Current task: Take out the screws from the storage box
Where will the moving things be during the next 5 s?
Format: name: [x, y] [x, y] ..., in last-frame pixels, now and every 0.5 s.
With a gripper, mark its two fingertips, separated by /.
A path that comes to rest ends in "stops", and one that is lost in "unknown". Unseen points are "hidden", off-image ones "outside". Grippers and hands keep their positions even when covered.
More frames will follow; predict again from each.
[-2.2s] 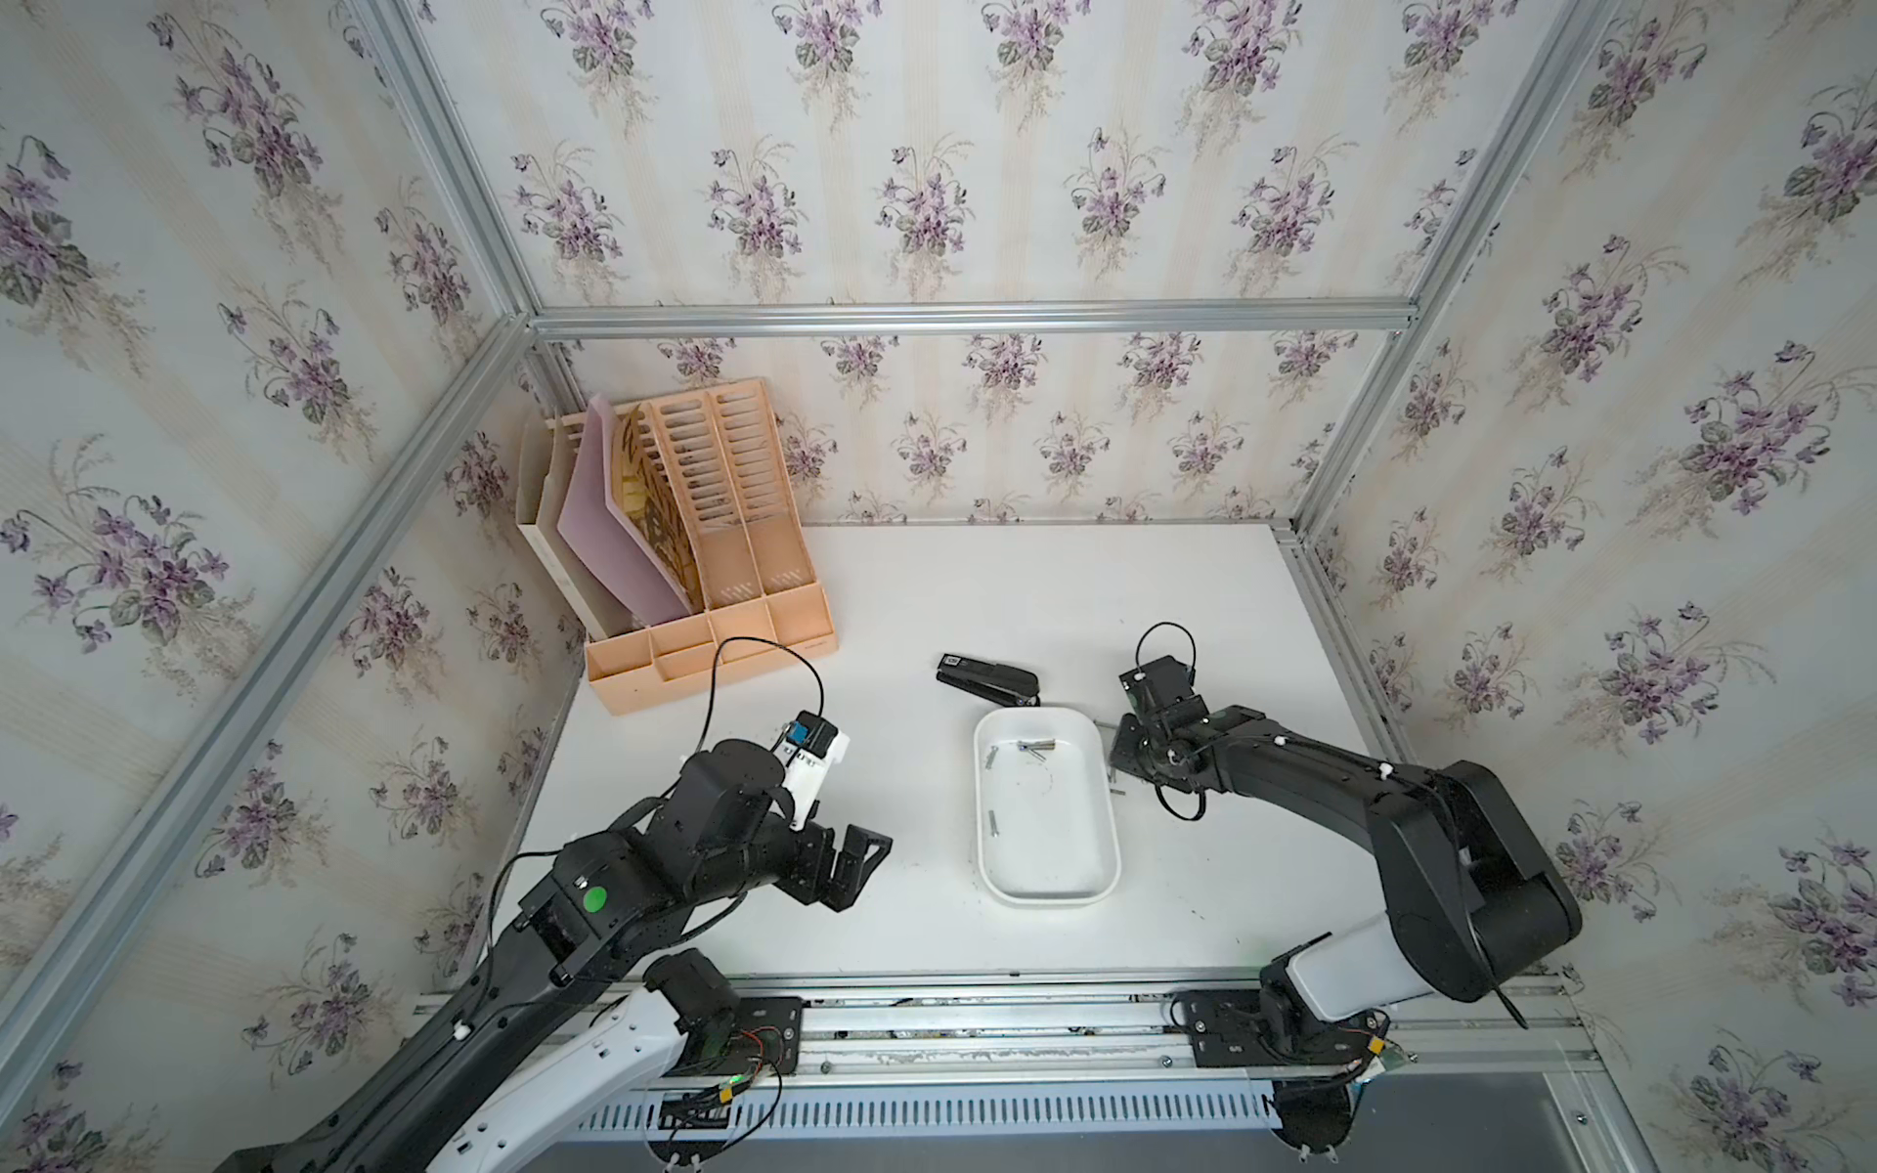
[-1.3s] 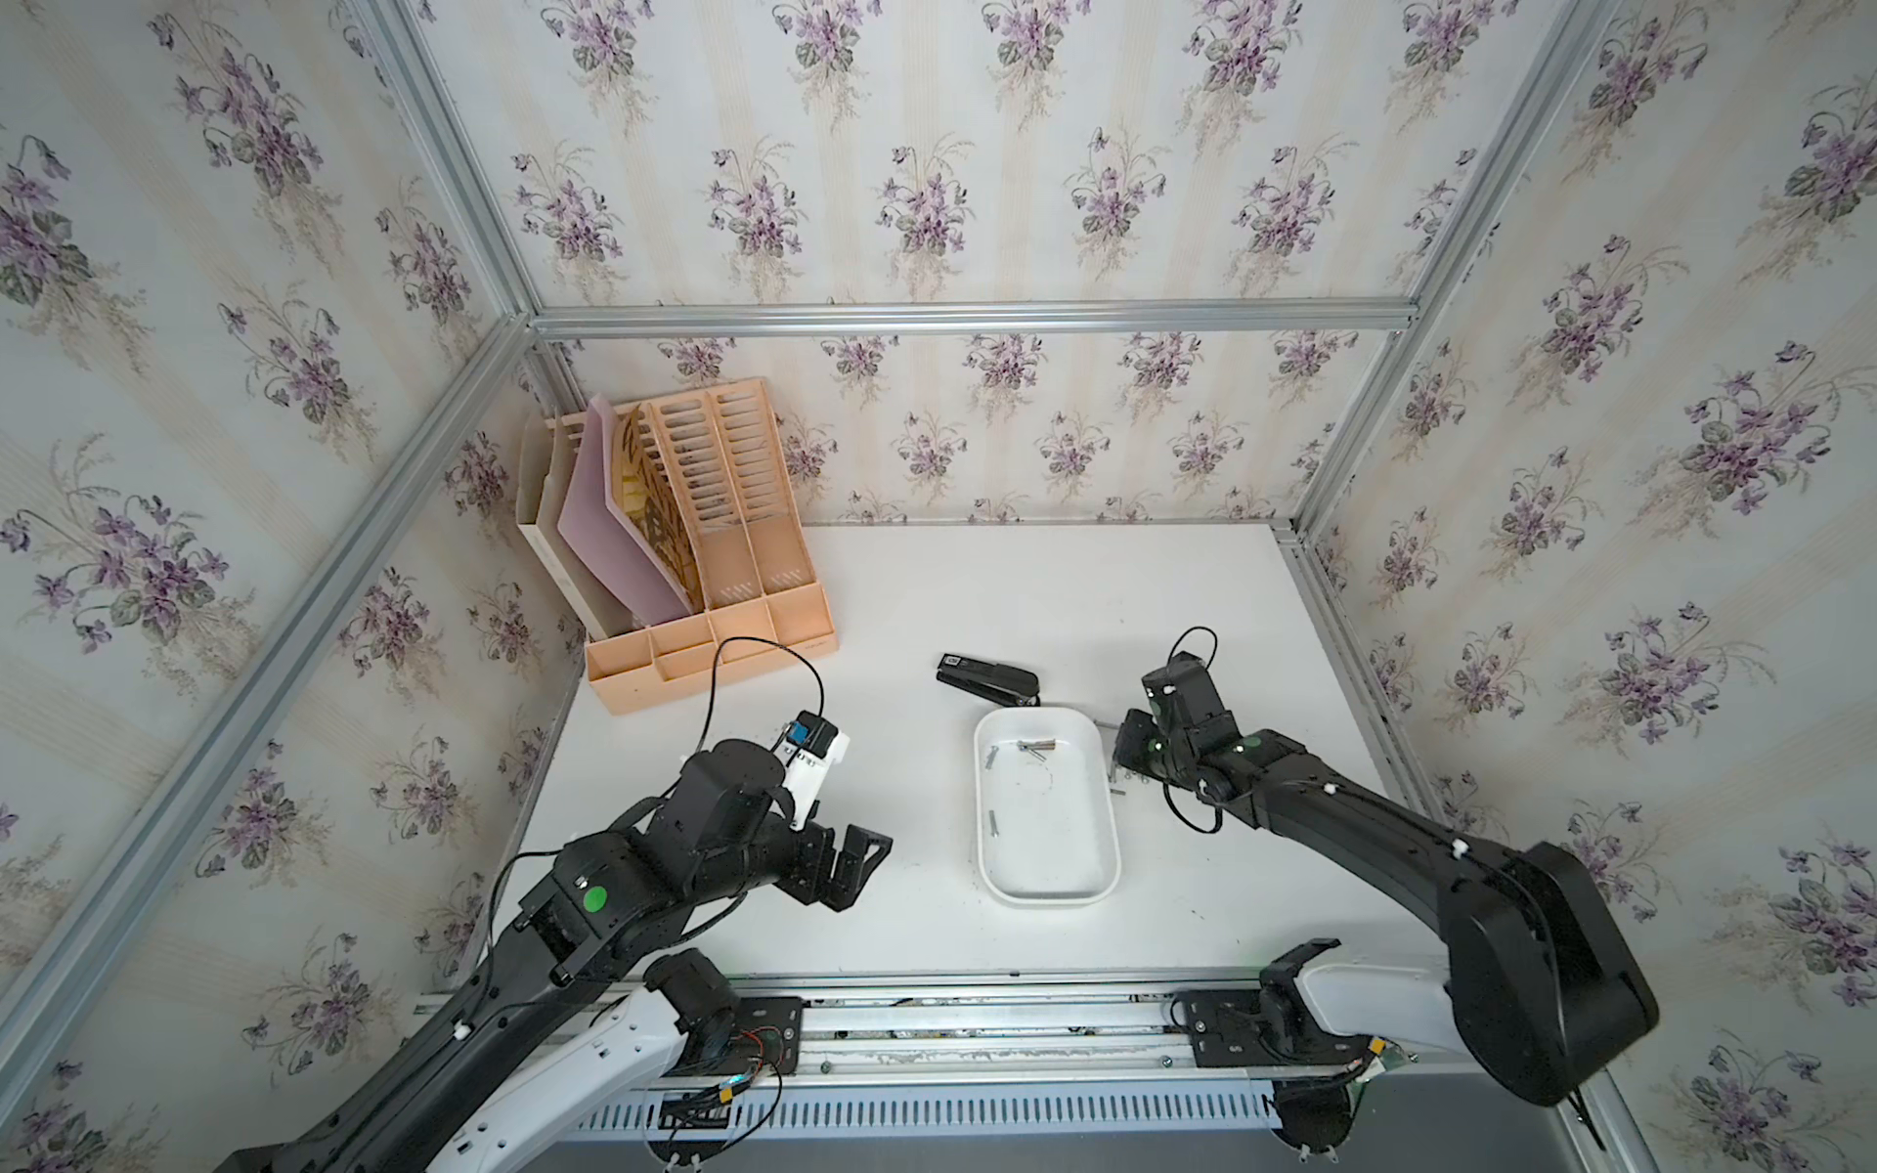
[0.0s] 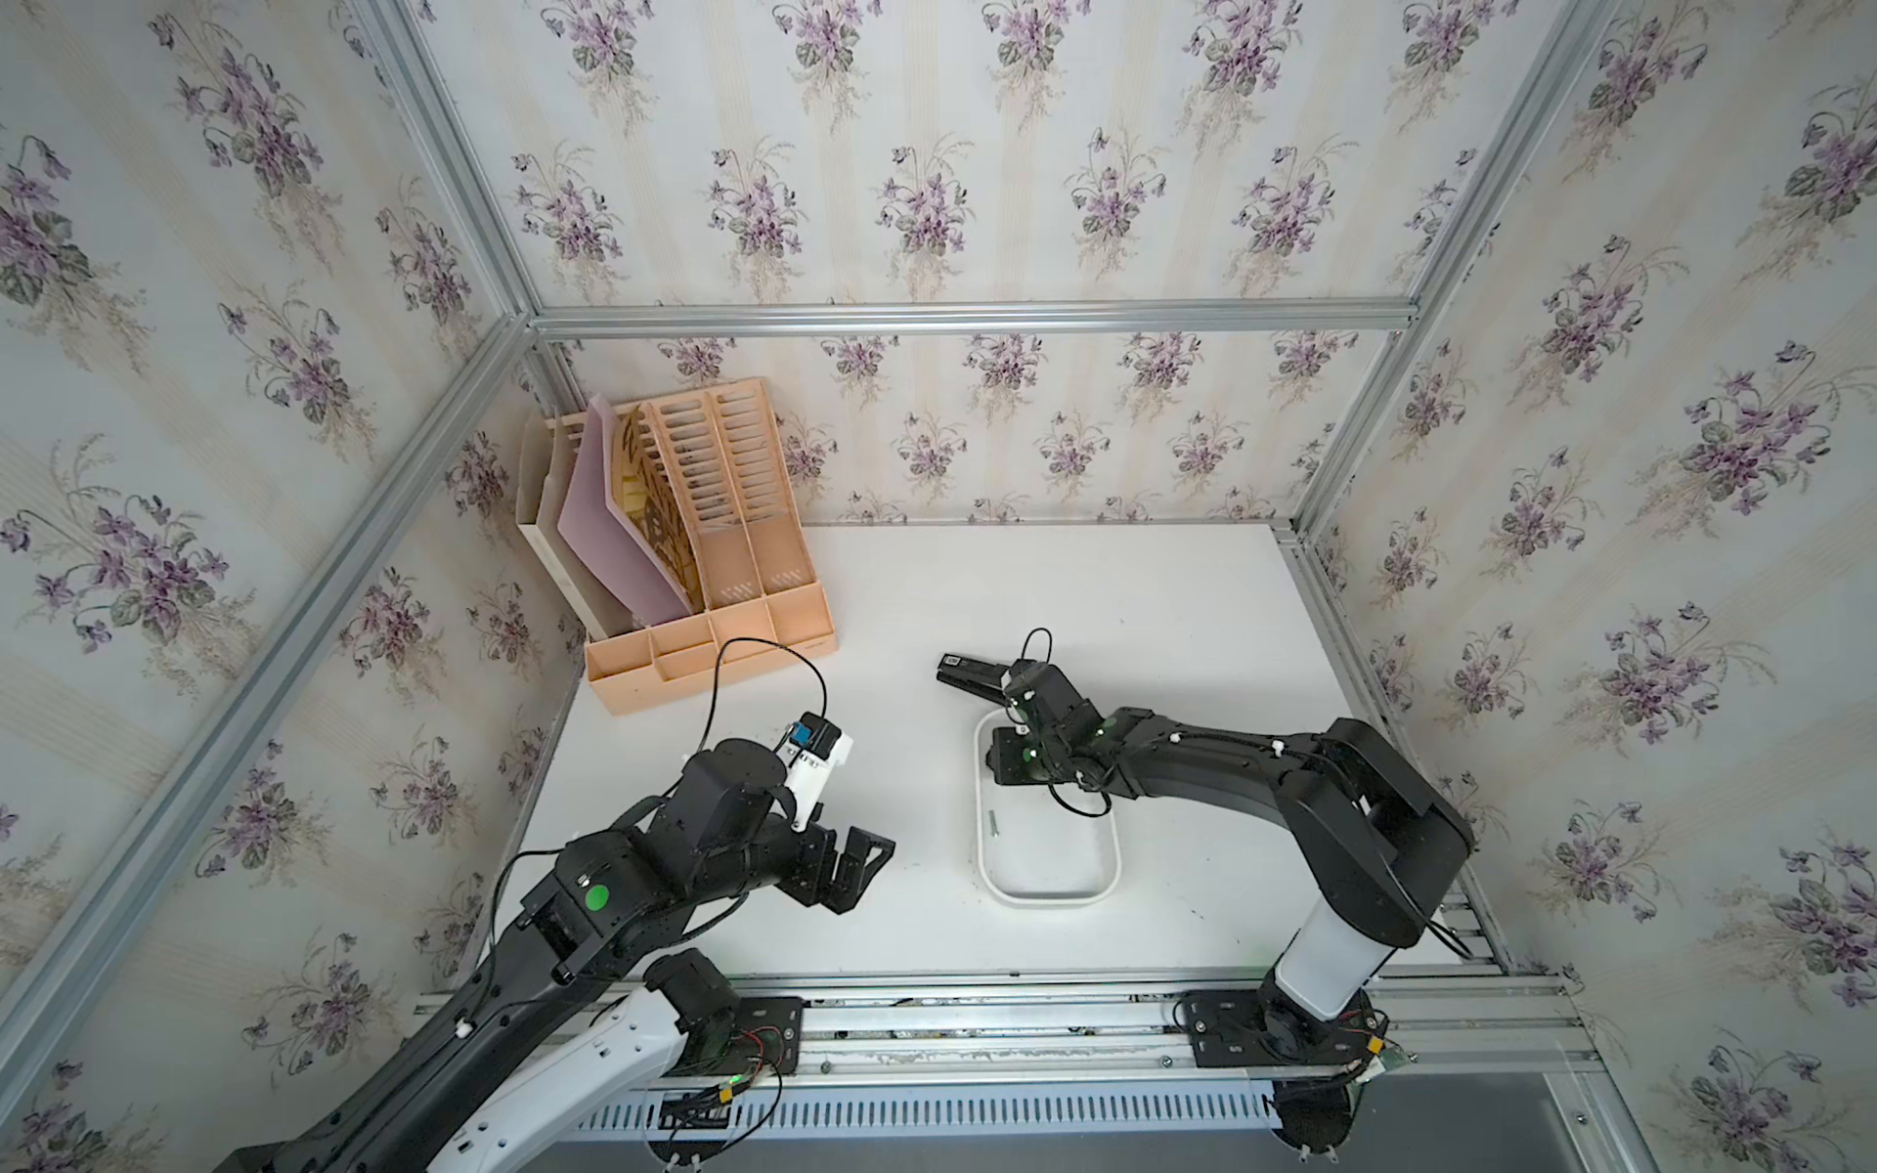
robot's right gripper: [988, 760]/[1001, 760] [988, 759]/[1000, 759] [998, 752]/[1000, 752] [1010, 752]/[1012, 752] [1057, 724]/[1059, 724] [1144, 734]/[1145, 735] [1139, 747]/[1141, 748] [1128, 755]/[1129, 755] [1119, 745]/[1132, 750] [1055, 729]/[1069, 730] [1011, 738]/[1022, 738]

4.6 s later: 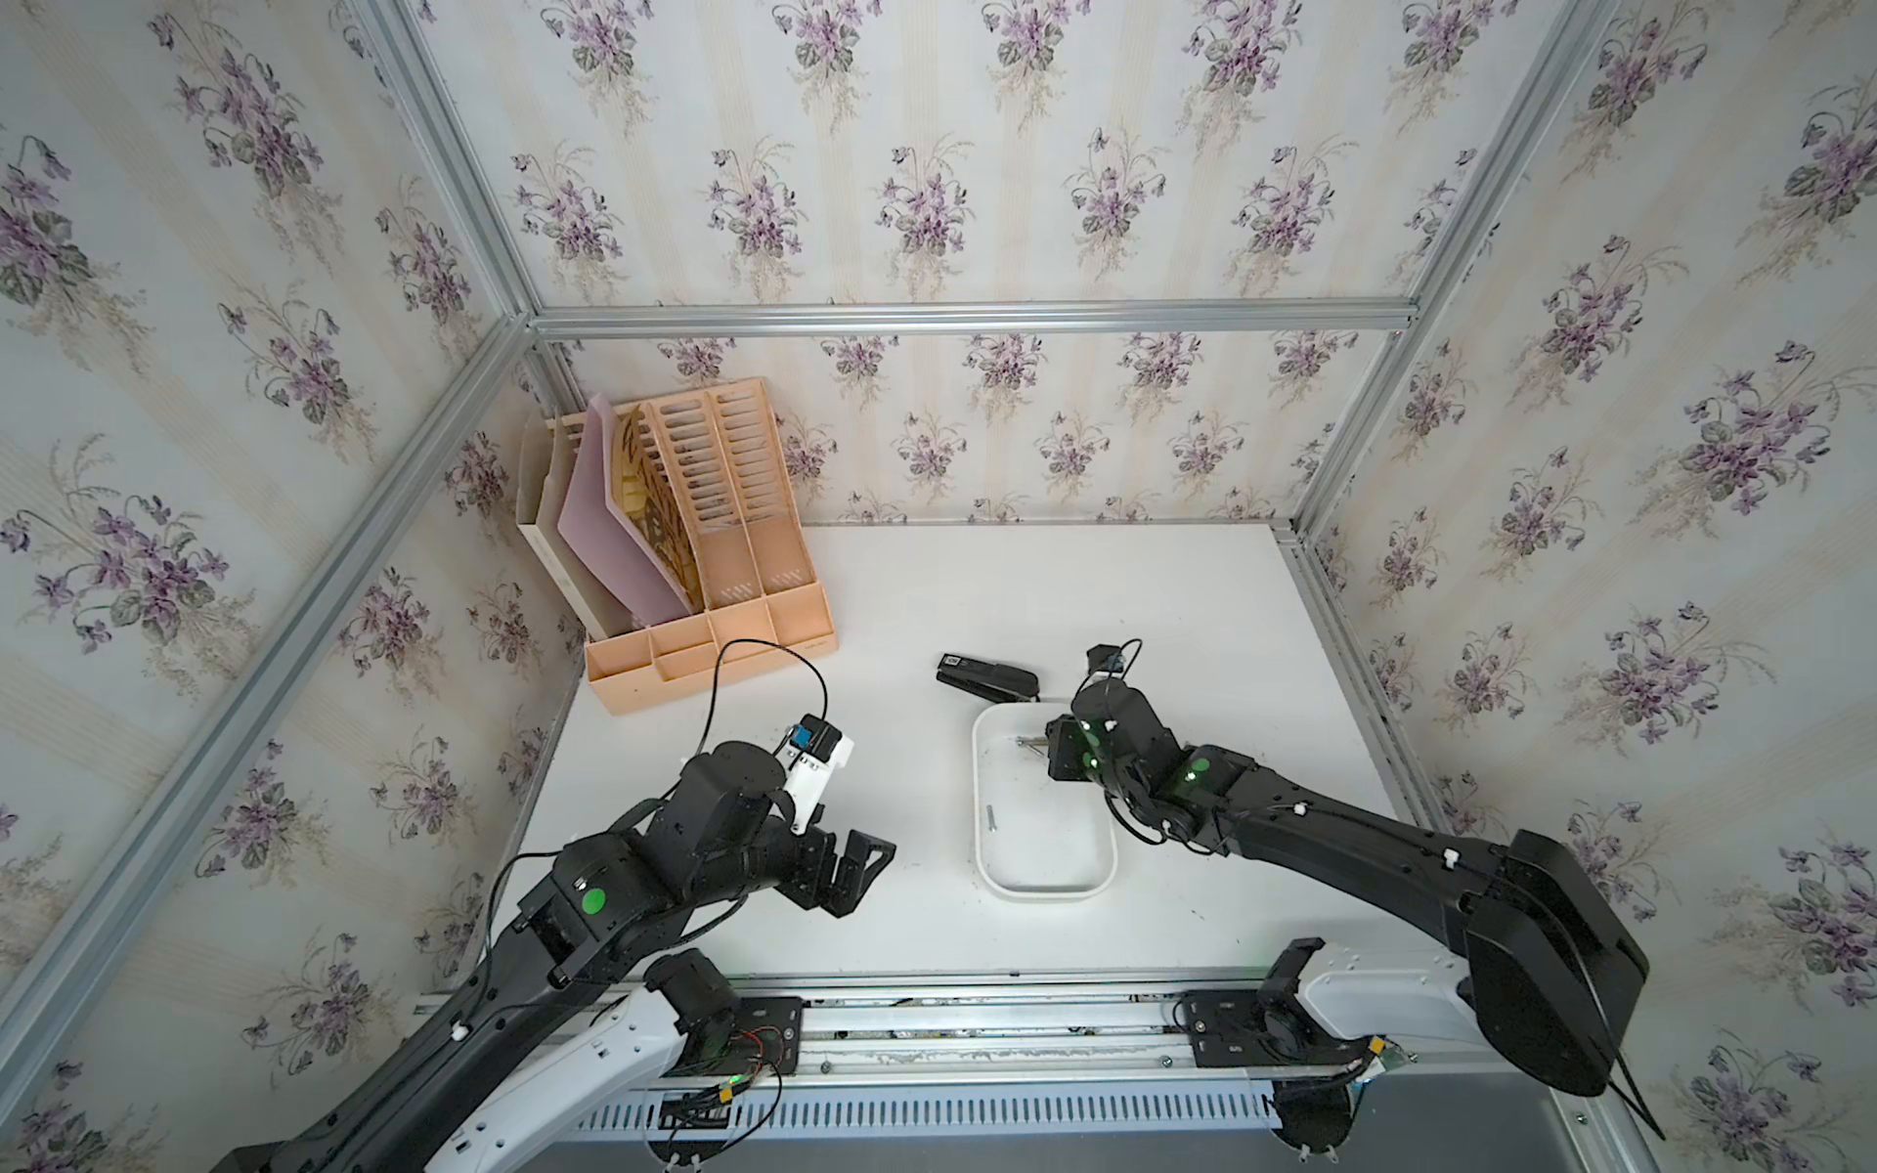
long metal screw: [1035, 742] hidden hidden hidden [1053, 780] [1053, 791] stops
robot's right gripper: [1047, 729]/[1062, 730] [1008, 738]/[1018, 738] [1018, 736]/[1029, 736] [1024, 745]/[1031, 745] [1030, 743]/[1034, 743] [1031, 751]/[1045, 750] [1030, 761]/[1055, 758] [1030, 759]/[1055, 758] [1033, 785]/[1058, 788] [1033, 775]/[1058, 780] [1037, 767]/[1039, 768]

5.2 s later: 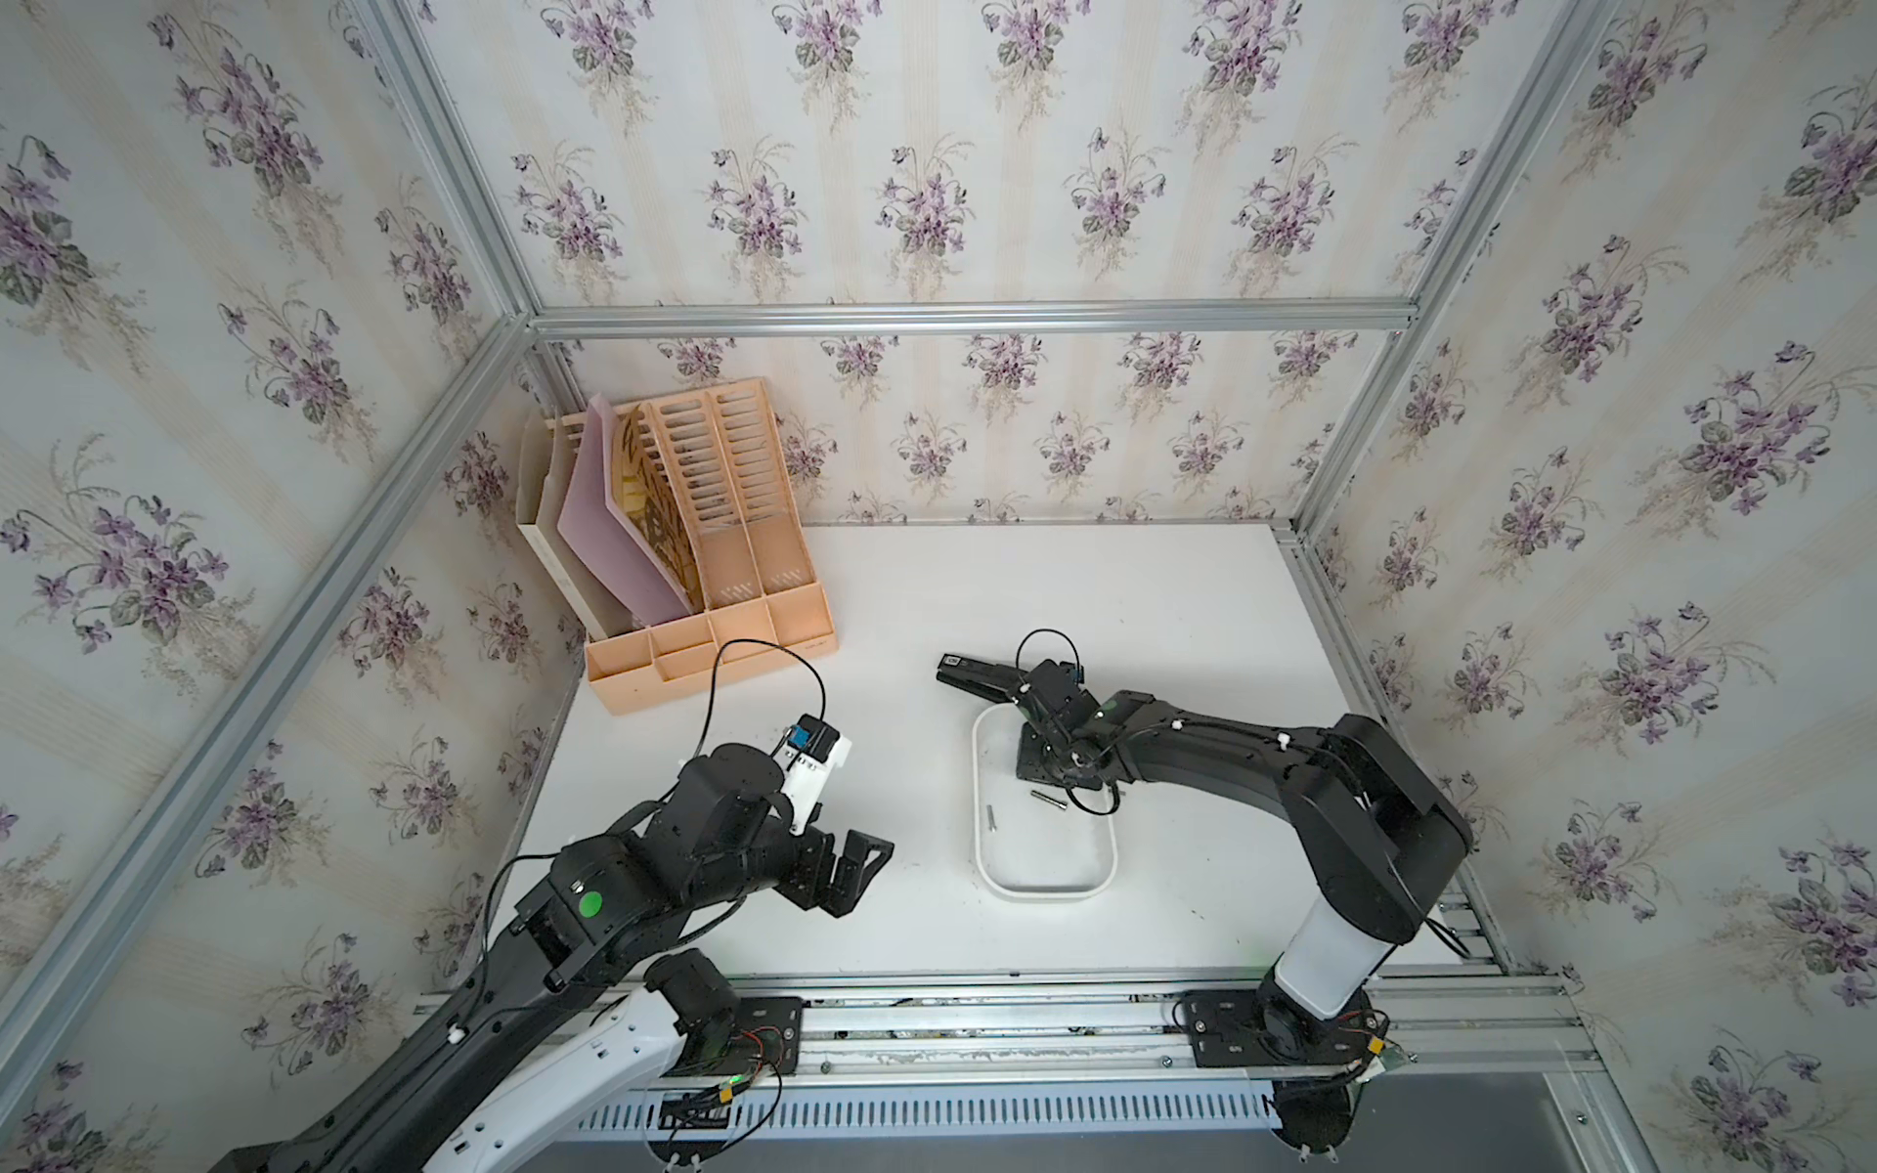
robot's right gripper: [1040, 763]/[1042, 764] [1073, 707]/[1075, 708] [1160, 735]/[1162, 736] [1173, 762]/[1175, 763] [1155, 758]/[1173, 765] [1146, 734]/[1161, 739] [1040, 740]/[1056, 737] [1022, 756]/[1039, 752] [1028, 763]/[1041, 761] [1037, 761]/[1038, 761] [1110, 715]/[1112, 715]

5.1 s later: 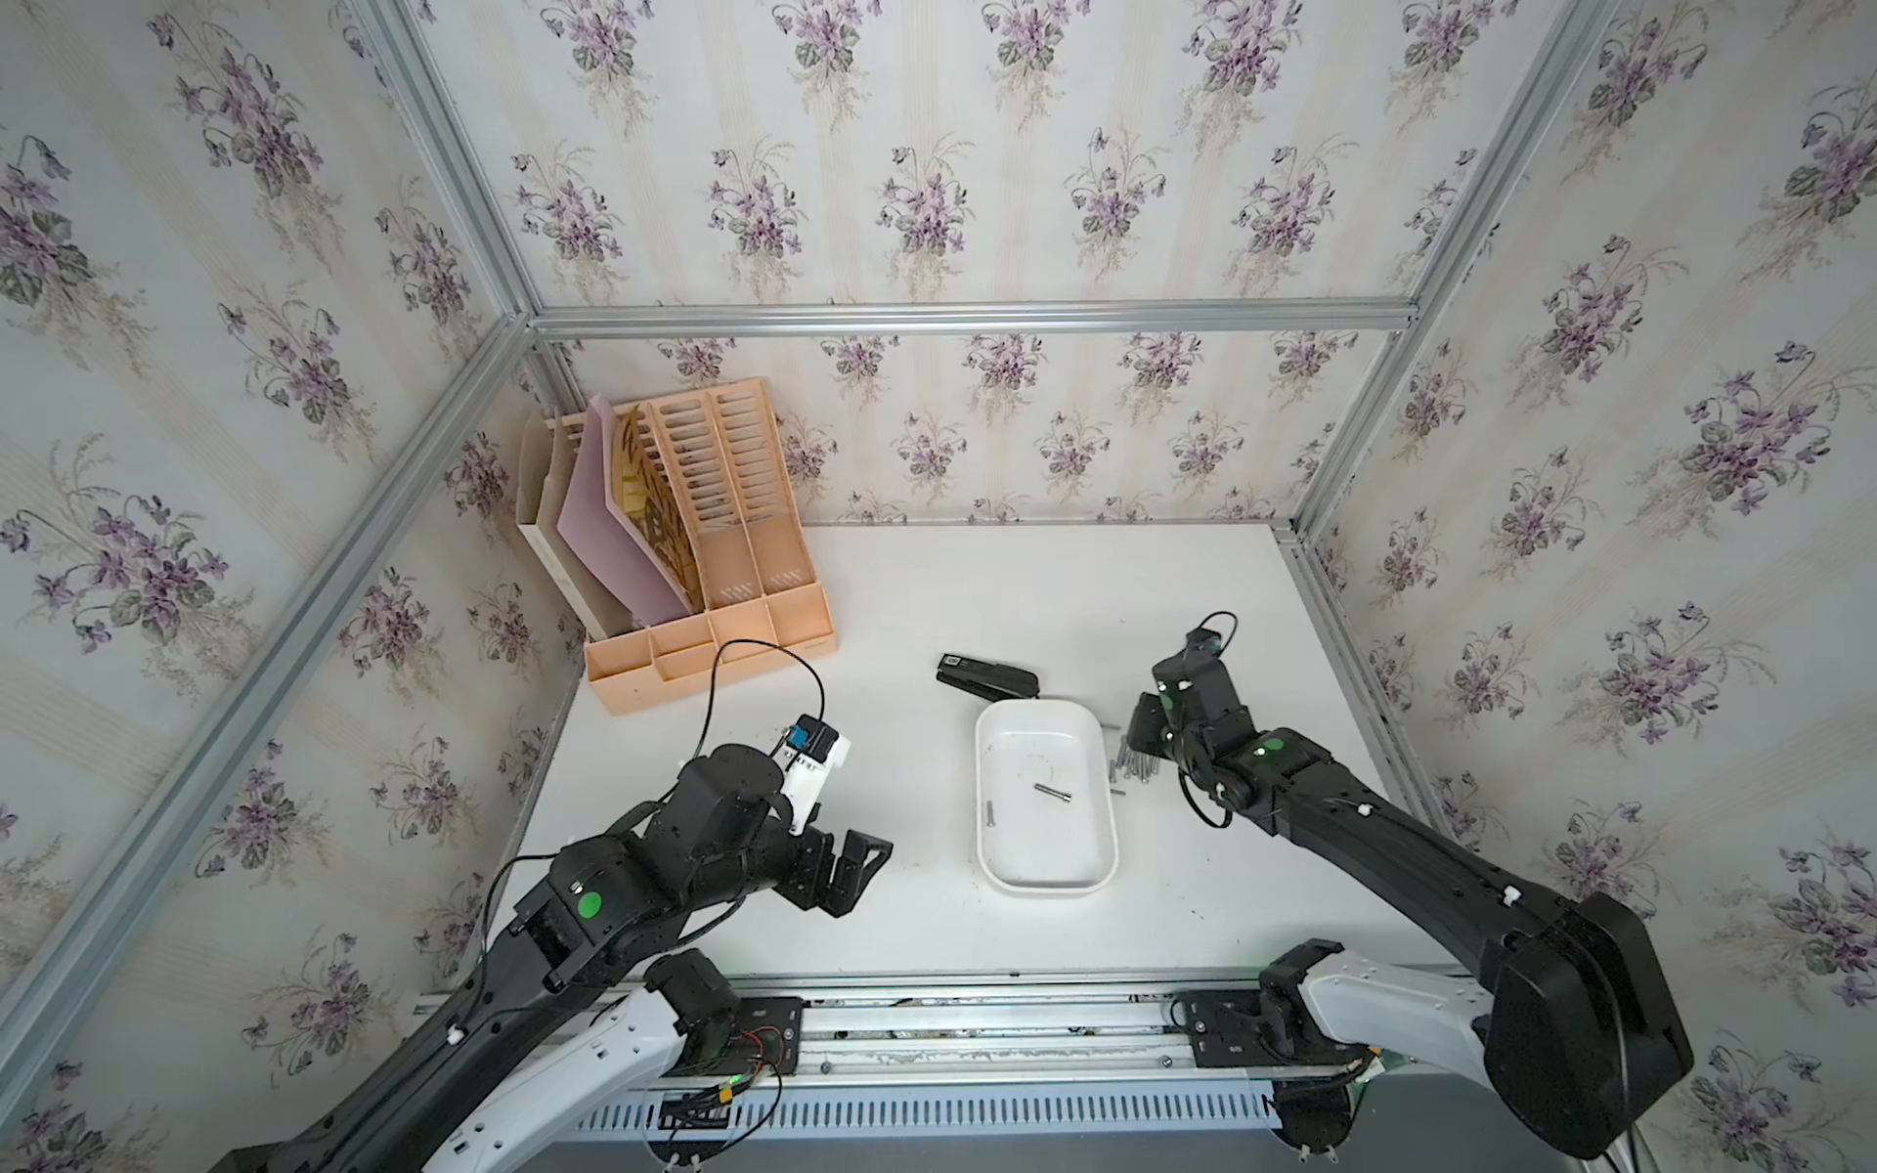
robot's right gripper: [1146, 712]/[1148, 712] [1176, 753]/[1177, 753] [1175, 747]/[1185, 752] [1173, 730]/[1180, 733] [1048, 734]/[1063, 732] [1030, 774]/[1054, 767] [1035, 794]/[1061, 787] [1044, 783]/[1047, 782] [1054, 770]/[1058, 769] [1140, 733]/[1143, 734] [1180, 762]/[1183, 763]

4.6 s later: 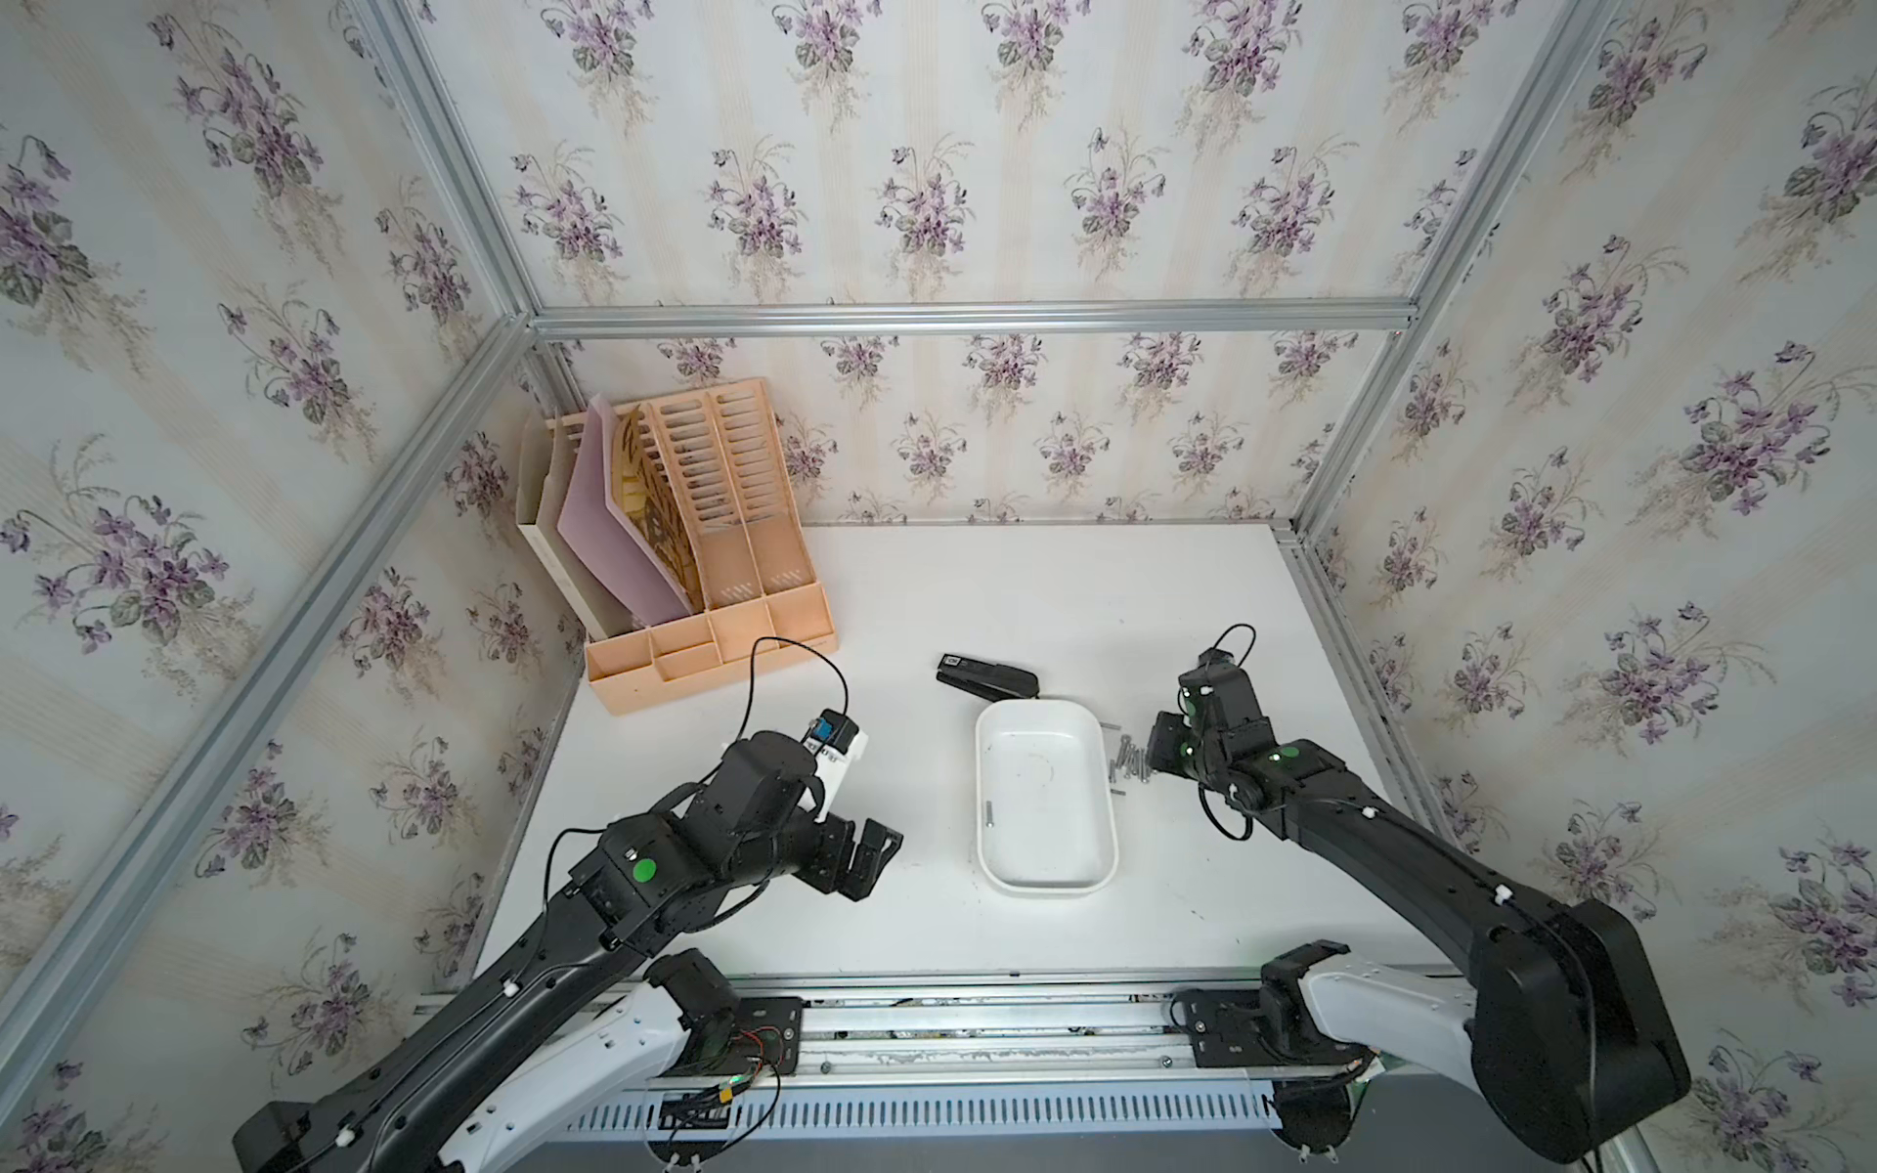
robot's left gripper: [829, 805]/[899, 841] [827, 804]/[897, 839] [825, 801]/[896, 836] [826, 805]/[895, 842] [831, 809]/[897, 853] [843, 802]/[909, 849] [858, 772]/[921, 810] [843, 743]/[910, 784] [821, 740]/[893, 774] [832, 746]/[902, 781] [832, 750]/[904, 786]
robot's right gripper: [1160, 736]/[1164, 737] [1180, 764]/[1183, 766] [1169, 771]/[1172, 772] [1160, 764]/[1168, 767] [1138, 735]/[1156, 739] [1070, 782]/[1090, 780] [1042, 798]/[1061, 794] [985, 772]/[1004, 766] [1011, 808]/[1026, 804] stops

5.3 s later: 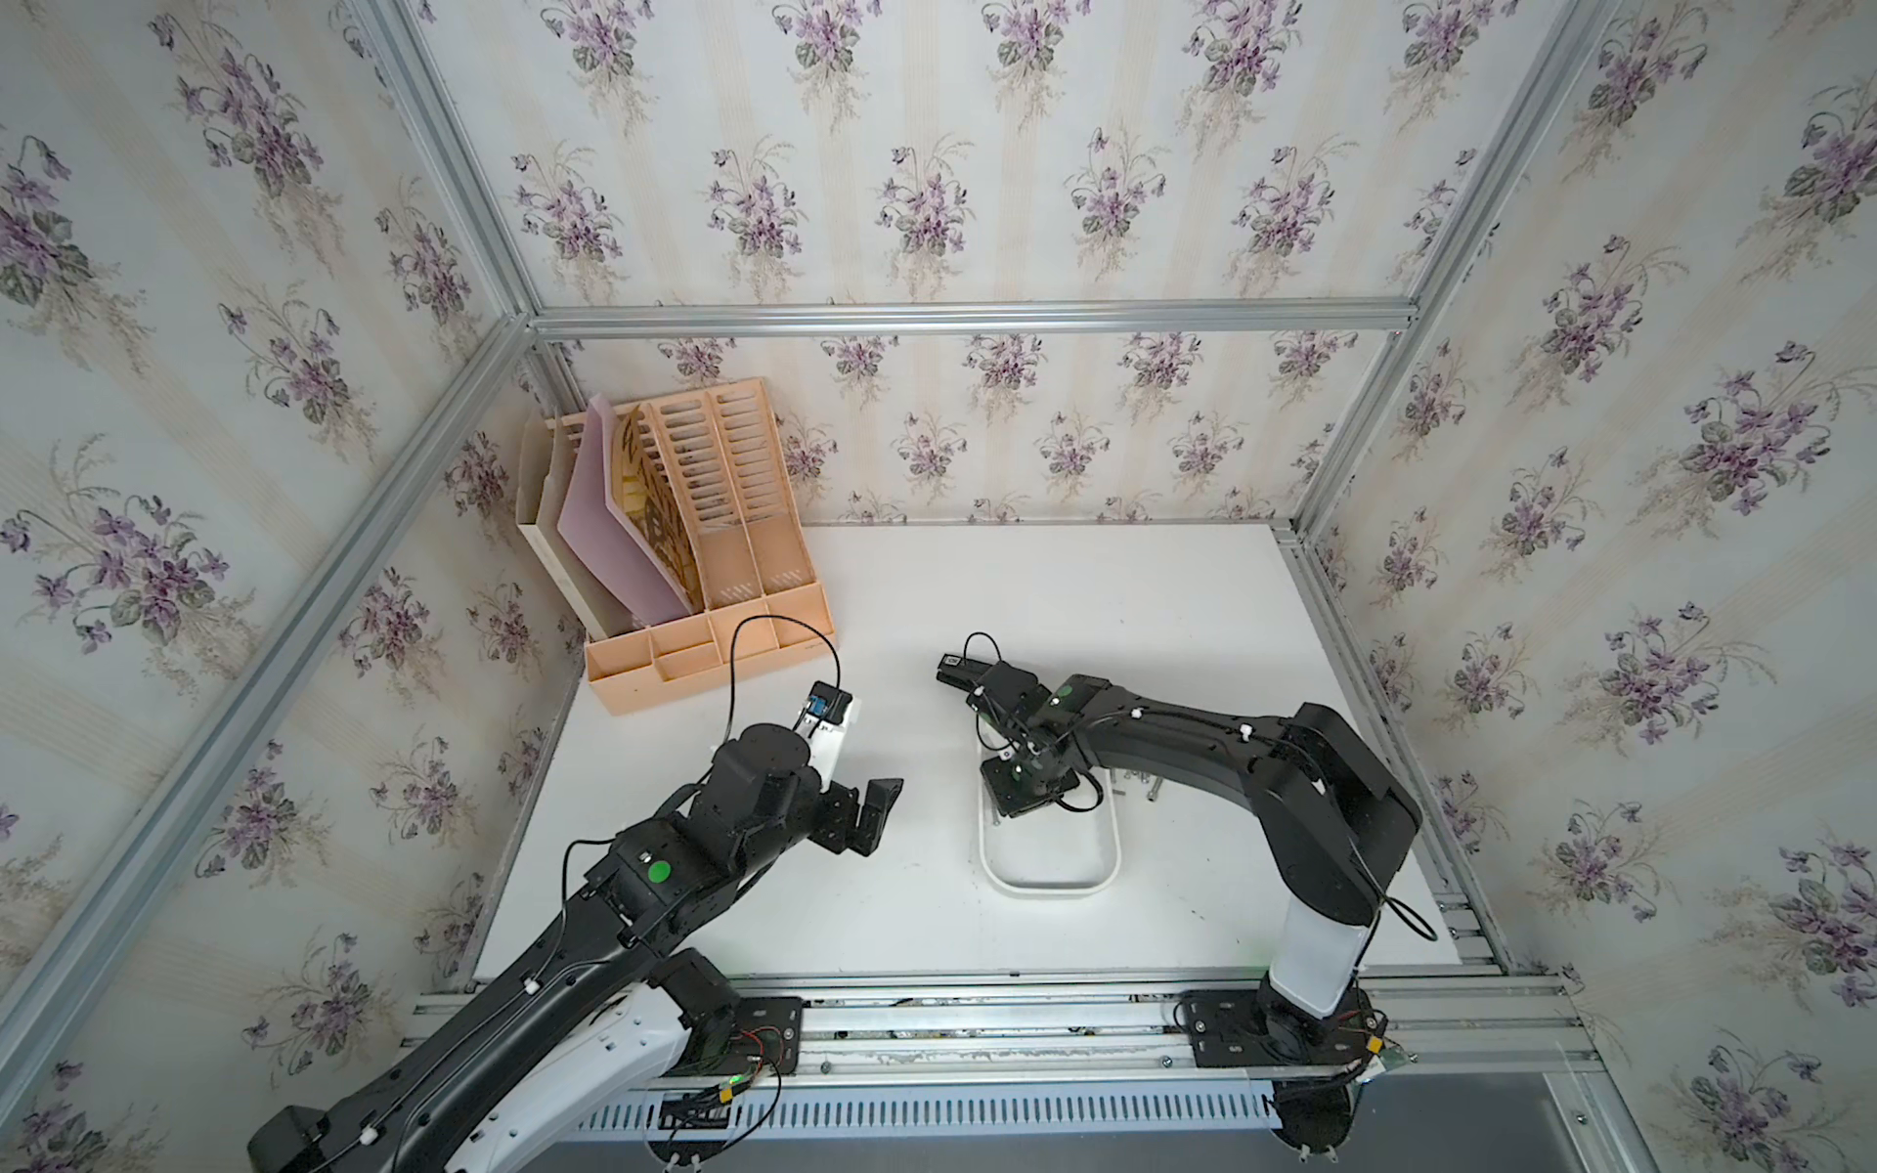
small metal screw: [997, 812] hidden hidden hidden hidden [1168, 759] stops
robot's left gripper: [826, 749]/[899, 784] [824, 748]/[897, 782] [821, 748]/[895, 781] [759, 754]/[841, 762] [674, 775]/[761, 755] [649, 776]/[734, 747] [659, 729]/[739, 709] [676, 706]/[751, 695] [704, 688]/[775, 688] stops
robot's right gripper: [1002, 806]/[1018, 800] [997, 805]/[1015, 798] [1008, 806]/[1010, 806] [1129, 713]/[1131, 713] [1163, 760]/[1165, 760] [1147, 745]/[1179, 754] [1169, 640]/[1206, 655] [1257, 664]/[1303, 692] [1219, 676]/[1288, 699] [1186, 671]/[1256, 674] [1186, 670]/[1256, 672]

